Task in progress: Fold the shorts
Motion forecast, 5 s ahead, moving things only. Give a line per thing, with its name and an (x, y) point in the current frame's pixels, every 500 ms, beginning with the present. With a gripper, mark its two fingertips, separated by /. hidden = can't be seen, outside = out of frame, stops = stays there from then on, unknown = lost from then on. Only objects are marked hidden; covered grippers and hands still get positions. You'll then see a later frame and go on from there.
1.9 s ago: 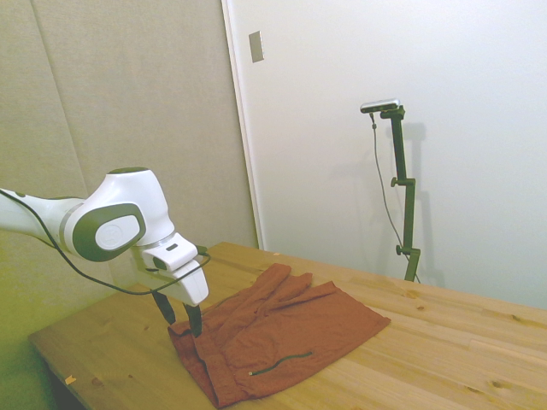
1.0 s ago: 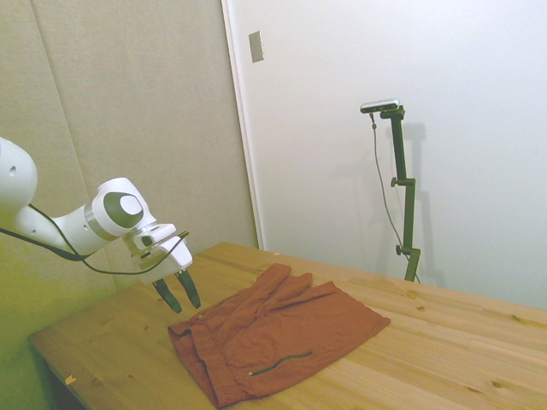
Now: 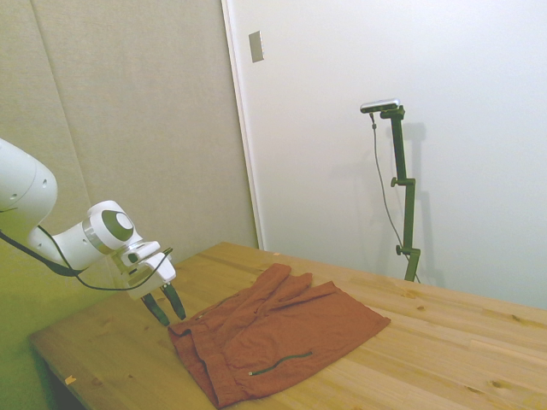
rust-red shorts: (273, 335) (273, 335) (273, 335) (273, 335) (273, 335) (268, 334) (262, 332) (257, 330) (260, 333) (266, 338) (271, 342)
gripper: (182, 316)/(167, 321) (185, 317)/(170, 323) (182, 323)/(171, 328) (181, 329)/(176, 331) (179, 331)/(179, 331) (168, 330)/(168, 330) (158, 312)/(158, 312) (169, 292)/(169, 292) (177, 286)/(177, 286) (187, 313)/(187, 313) (224, 382)/(224, 382)

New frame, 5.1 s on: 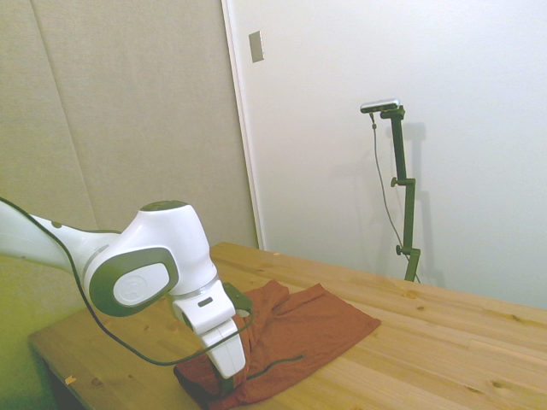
gripper: (228, 386)/(228, 385) (242, 384)/(232, 372) (246, 384)/(228, 364) (245, 382)/(226, 361) (225, 330)/(202, 321) (210, 290)/(190, 303) (203, 298)/(185, 312) (209, 295)/(191, 309) (220, 297)/(202, 310) (224, 294)/(206, 306) (223, 297)/(208, 306)

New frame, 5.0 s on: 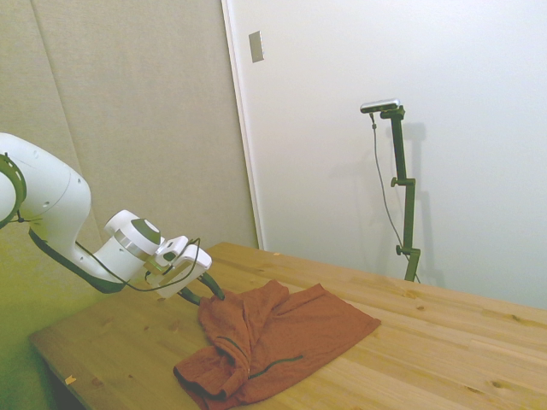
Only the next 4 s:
gripper: (223, 297)/(208, 306) (220, 303)/(212, 308) (217, 307)/(217, 307) (226, 289)/(226, 289) (260, 261)/(260, 261) (300, 260)/(300, 260) (334, 274)/(334, 274) (381, 298)/(373, 297) (312, 297)/(296, 289)

